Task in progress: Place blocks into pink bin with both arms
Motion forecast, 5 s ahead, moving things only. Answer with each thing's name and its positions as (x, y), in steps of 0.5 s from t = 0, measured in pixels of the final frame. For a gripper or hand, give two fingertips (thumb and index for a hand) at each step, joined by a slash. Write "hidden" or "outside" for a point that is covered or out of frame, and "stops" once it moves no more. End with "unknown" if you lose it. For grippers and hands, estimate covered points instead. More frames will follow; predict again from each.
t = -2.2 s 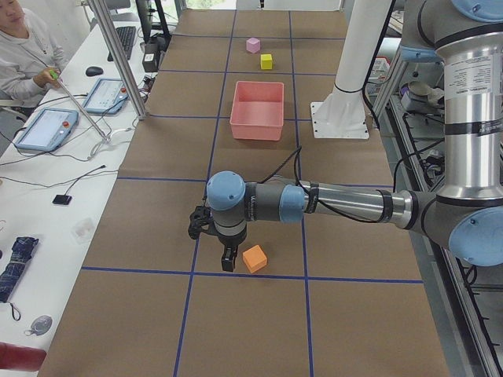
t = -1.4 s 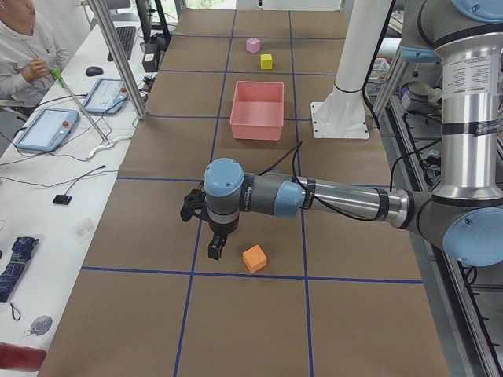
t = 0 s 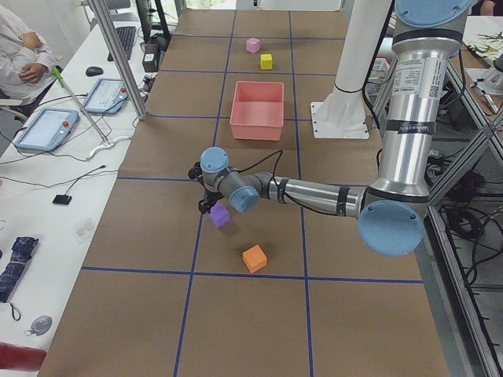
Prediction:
human hand on the left: (38, 65)/(24, 69) (35, 63)/(21, 68) (32, 62)/(17, 68) (31, 62)/(16, 68) (31, 63)/(16, 69) (31, 65)/(15, 72) (31, 65)/(15, 73) (33, 67)/(20, 75) (36, 72)/(30, 79) (40, 77)/(40, 83) (43, 80)/(47, 86)
human hand on the right: (28, 34)/(23, 38) (23, 34)/(16, 39) (18, 34)/(10, 41) (19, 36)/(11, 43) (20, 37)/(12, 43) (20, 36)/(12, 43) (20, 36)/(12, 42) (24, 40)/(18, 46) (35, 50)/(34, 56) (47, 61)/(50, 65) (54, 68)/(61, 71)
robot's left gripper: (209, 212)/(226, 197) (212, 215)/(229, 202) (213, 215)/(230, 202) (209, 216)/(226, 203) (206, 221)/(223, 207) (206, 220)/(222, 206) (209, 222)/(225, 208) (212, 222)/(228, 208) (212, 211)/(223, 202) (216, 175)/(224, 164) (238, 125)/(242, 113)

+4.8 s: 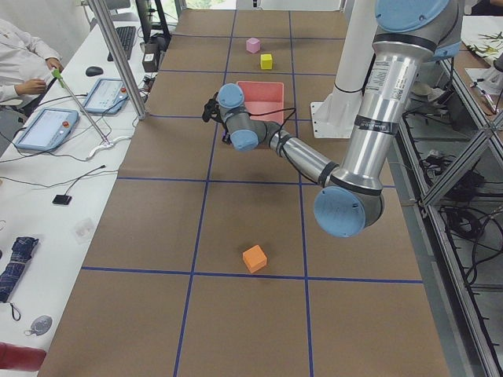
pink block: (253, 46) (253, 46) (253, 46) (253, 46) (253, 46) (253, 46) (251, 44) (248, 40) (245, 36) (244, 44) (251, 67)
human hand on the left: (42, 80)/(46, 86) (43, 80)/(47, 86) (44, 80)/(49, 86) (44, 80)/(49, 86) (44, 80)/(49, 86) (44, 80)/(49, 86) (43, 81)/(48, 86) (41, 81)/(46, 86) (40, 82)/(44, 87) (37, 96)/(41, 102) (34, 98)/(40, 103)
robot's left gripper: (230, 142)/(235, 130) (254, 107)/(256, 95) (265, 101)/(268, 85) (265, 102)/(268, 86) (266, 103)/(269, 86) (266, 104)/(269, 87) (265, 105)/(268, 89) (257, 117)/(263, 101) (243, 147)/(255, 132) (231, 185)/(249, 171) (223, 227)/(243, 210)
robot's right gripper: (255, 6)/(255, 0) (254, 10)/(254, 4) (252, 21)/(250, 15) (256, 32)/(250, 25) (258, 39)/(251, 33) (257, 44)/(250, 37) (258, 47)/(251, 41) (255, 47)/(252, 43) (246, 39)/(247, 36) (243, 44)/(246, 42) (251, 69)/(256, 64)

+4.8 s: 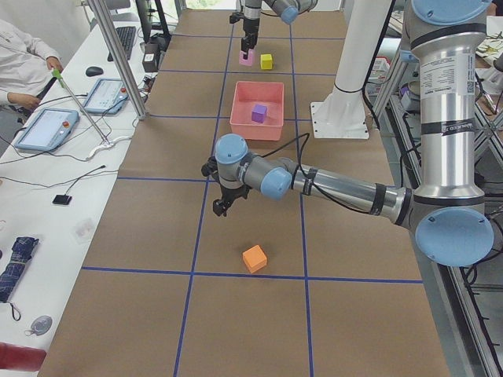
pink block: (247, 57) (258, 85) (266, 104) stops
orange block: (255, 258) (255, 258) (255, 258) (255, 258) (255, 258) (255, 258) (253, 260) (251, 262) (248, 263) (243, 248) (238, 227)
robot's left gripper: (224, 215)/(244, 199) (226, 244)/(246, 227) (232, 265)/(252, 248) (238, 266)/(258, 249) (243, 265)/(261, 247) (246, 263)/(264, 246) (244, 262)/(262, 246) (238, 266)/(256, 250) (240, 272)/(258, 255) (242, 269)/(255, 257) (239, 255)/(250, 244)
robot's right gripper: (246, 60)/(251, 56) (258, 80)/(263, 74) (255, 77)/(262, 69) (251, 62)/(255, 54) (250, 53)/(252, 45) (248, 43)/(250, 35) (248, 38)/(248, 30) (248, 38)/(249, 30) (248, 38)/(249, 30) (247, 35)/(247, 27) (248, 24)/(247, 16)

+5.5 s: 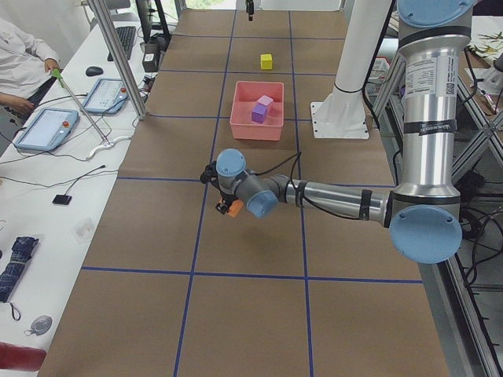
orange block: (232, 205) (243, 159) (255, 112) (260, 109) (264, 116) (267, 123) stops
yellow block: (266, 61) hidden hidden hidden hidden hidden hidden hidden hidden hidden (256, 53)
robot's left gripper: (227, 209)/(237, 197) (236, 147)/(242, 134) (256, 114)/(260, 102) (263, 105)/(267, 91) (263, 106)/(267, 90) (263, 106)/(267, 90) (263, 106)/(267, 90) (263, 106)/(267, 90) (263, 107)/(267, 91) (261, 107)/(266, 91) (247, 132)/(257, 116)
robot's right gripper: (251, 20)/(248, 12) (251, 22)/(249, 14) (251, 23)/(249, 16) (251, 33)/(251, 26) (256, 45)/(256, 38) (265, 55)/(264, 47) (268, 59)/(267, 51) (269, 62)/(268, 54) (268, 65)/(268, 58) (266, 60)/(266, 56) (254, 52)/(255, 48)

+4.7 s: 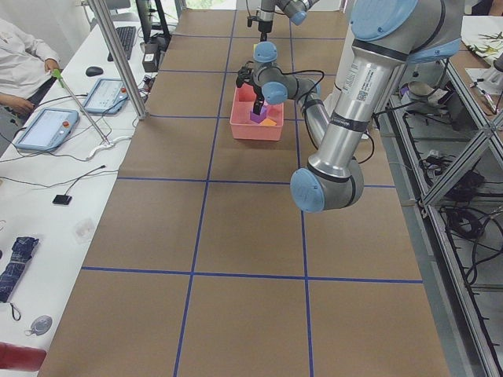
yellow block: hidden (256, 57) (256, 69) (254, 85) (252, 98) stops
robot's left gripper: (258, 114)/(264, 98) (240, 145)/(252, 130) (223, 184)/(241, 169) (219, 201)/(237, 184) (216, 212)/(233, 194) (207, 258)/(222, 234) (207, 285)/(218, 256) (215, 282)/(226, 254) (214, 278)/(226, 250) stops
robot's right gripper: (262, 56)/(262, 52) (250, 54)/(252, 50) (254, 71)/(257, 66) (261, 87)/(264, 80) (251, 79)/(256, 70) (238, 57)/(241, 49) (235, 33)/(235, 25) (241, 14)/(240, 6) (257, 4)/outside (265, 4)/outside (266, 4)/outside

